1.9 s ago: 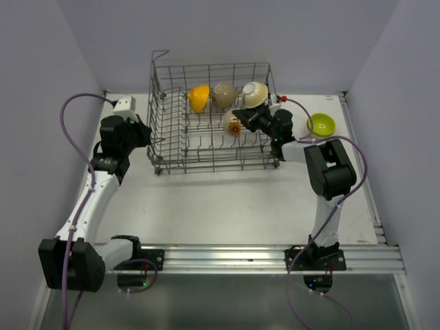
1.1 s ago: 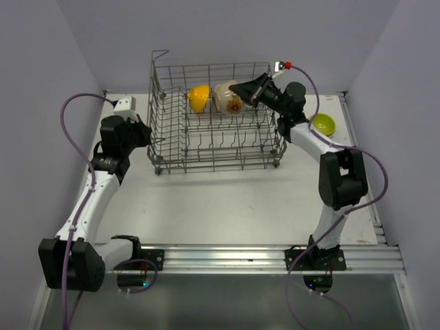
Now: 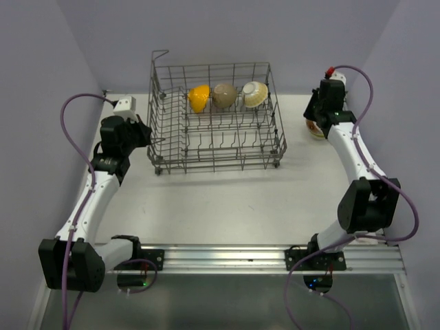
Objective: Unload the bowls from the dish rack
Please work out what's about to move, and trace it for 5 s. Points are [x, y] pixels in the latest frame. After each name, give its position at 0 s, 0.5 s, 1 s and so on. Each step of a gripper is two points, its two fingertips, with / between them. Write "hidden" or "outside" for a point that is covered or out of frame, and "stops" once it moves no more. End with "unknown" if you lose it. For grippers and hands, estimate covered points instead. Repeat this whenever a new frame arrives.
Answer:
white bowl with flower: [319, 124] [321, 121] [323, 115] [323, 120] stops
orange bowl: [199, 98] [199, 98] [199, 98] [200, 98] [202, 99] [204, 99] [209, 102] stops
tan bowl with black inside: [224, 96] [224, 96] [225, 96] [226, 96] [228, 96] [229, 97] [234, 100] [237, 104] stops
yellow patterned white bowl: [254, 94] [255, 94] [255, 94] [256, 94] [258, 95] [260, 95] hidden [271, 105] stops
grey wire dish rack: [216, 119] [216, 119] [217, 119] [217, 119] [219, 120] [221, 120] [224, 123] [226, 126] stops
robot's left gripper: [150, 130]/[151, 129] [151, 130]/[152, 130] [152, 130]/[152, 130] [152, 130]/[153, 130] [152, 130]/[153, 130] [154, 130]/[155, 130] [158, 132]/[158, 132] [159, 134]/[159, 134] stops
robot's right gripper: [310, 111]/[311, 111] [310, 111]/[311, 111] [313, 108]/[315, 108] [314, 115]/[315, 115] [307, 111]/[322, 114] [307, 96]/[323, 103] [258, 110]/[268, 112] [226, 105]/[235, 109] [216, 100]/[225, 105] [213, 101]/[221, 106] [213, 98]/[214, 98]

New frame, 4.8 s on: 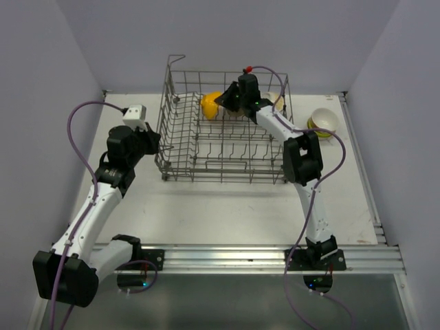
orange bowl: [212, 105] [209, 103] [207, 94] [206, 91] [210, 95] [226, 93] [233, 93] [238, 103] [238, 111] [237, 115] [238, 119]
robot's left gripper: [160, 135]/[160, 135] [160, 136]/[160, 136] [160, 136]/[160, 136] [159, 136]/[161, 136] [143, 138]/[168, 138] [129, 121]/[157, 120] [189, 116]/[217, 128] [210, 124]/[233, 136] [218, 124]/[242, 138] [226, 129]/[238, 135] [224, 126]/[224, 126]
robot's right gripper: [216, 102]/[217, 102] [212, 97]/[213, 98] [212, 97]/[213, 98] [208, 75]/[208, 75] [214, 89]/[214, 89] [230, 83]/[231, 83] [239, 84]/[239, 85] [247, 92]/[248, 93] [248, 99]/[248, 100] [246, 108]/[246, 109] [244, 112]/[244, 113]

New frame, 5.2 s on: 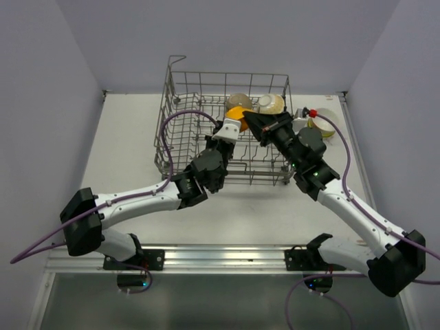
orange bowl: [238, 119] [235, 123] [233, 129] [201, 106] [150, 71] [117, 90] [131, 113] [143, 129] stops
robot's left gripper: [224, 126]/[225, 126] [221, 129]/[221, 129] [216, 132]/[216, 133] [207, 115]/[208, 115] [144, 63]/[144, 63] [105, 104]/[105, 104] [125, 127]/[126, 127] [136, 139]/[136, 139] [134, 142]/[140, 135] [120, 132]/[135, 118] [135, 106]/[156, 100]
robot's right gripper: [244, 113]/[244, 114] [241, 113]/[240, 116] [240, 110]/[238, 126] [256, 115]/[252, 134] [262, 118]/[261, 137] [265, 121]/[268, 139] [263, 129]/[269, 146] [267, 134]/[272, 150] [267, 131]/[271, 147] [267, 133]/[271, 149] [271, 122]/[278, 137]

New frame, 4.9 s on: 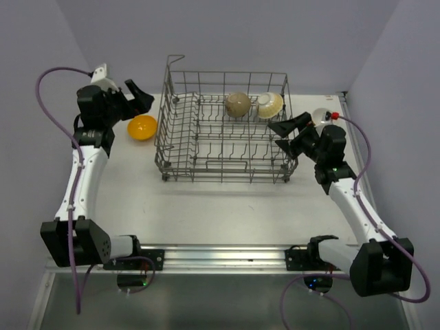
tan bowl with black inside: [238, 105] [238, 105] [238, 105] [238, 105] [239, 105] [239, 103] [238, 99] [241, 89] [240, 86] [234, 84] [229, 93]
robot's left gripper: [129, 104]/[150, 97] [153, 121]/[173, 119] [162, 121]/[162, 121] [162, 121]/[162, 121] [163, 121]/[163, 121] [164, 120]/[164, 120] [165, 119]/[165, 119] [165, 119]/[165, 119] [165, 119]/[166, 119] [166, 119]/[166, 119] [162, 120]/[180, 123]
robot's right gripper: [270, 125]/[277, 140] [264, 88]/[275, 102] [237, 102]/[252, 114] [233, 109]/[248, 122] [229, 105]/[242, 118] [232, 97]/[242, 109] [236, 95]/[241, 102] [236, 92]/[237, 94] [237, 90]/[237, 90] [232, 85]/[232, 85] [227, 86]/[227, 86]

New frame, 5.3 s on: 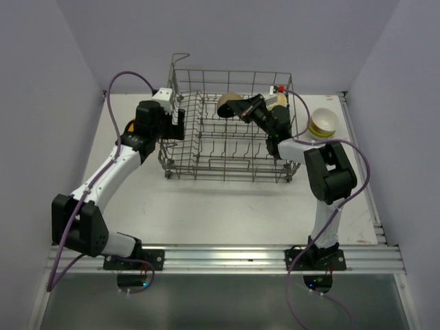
tan bowl with black inside: [230, 105] [231, 103] [228, 97] [228, 98] [228, 100] [229, 103] [230, 109] [225, 112] [211, 95] [163, 71] [115, 83]
robot's left gripper: [160, 124]/[183, 127] [154, 107]/[180, 113] [199, 103]/[220, 122] [207, 107]/[228, 125] [210, 110]/[227, 121] [207, 103]/[226, 112] [216, 104]/[217, 104] [210, 106]/[210, 107] [203, 100]/[203, 100] [141, 57]/[142, 57] [99, 90]/[99, 89]
robot's right gripper: [228, 101]/[228, 101] [229, 98]/[229, 99] [229, 92]/[229, 93] [228, 93]/[228, 93] [229, 96]/[229, 96] [230, 100]/[230, 100] [231, 101]/[230, 101] [235, 98]/[231, 104] [256, 91]/[245, 106] [254, 105]/[245, 121] [251, 112]/[243, 128]

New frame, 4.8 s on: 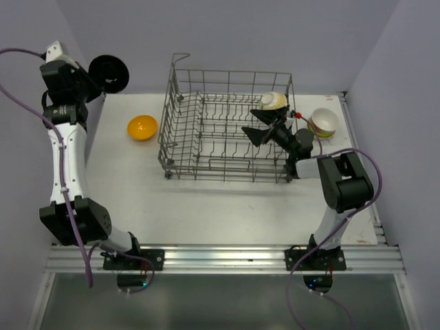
tan bowl with black inside: [109, 74] [126, 99] [133, 111] [140, 116] [141, 120] [141, 124] stops
robot's left gripper: [100, 80]/[100, 80] [119, 109]/[120, 109] [126, 121]/[127, 120] [132, 126]/[134, 125] [131, 128]/[133, 126] [130, 130]/[135, 125] [125, 132]/[138, 121] [119, 128]/[129, 120] [120, 129]/[129, 122] [124, 133]/[131, 127] [126, 137]/[133, 130]

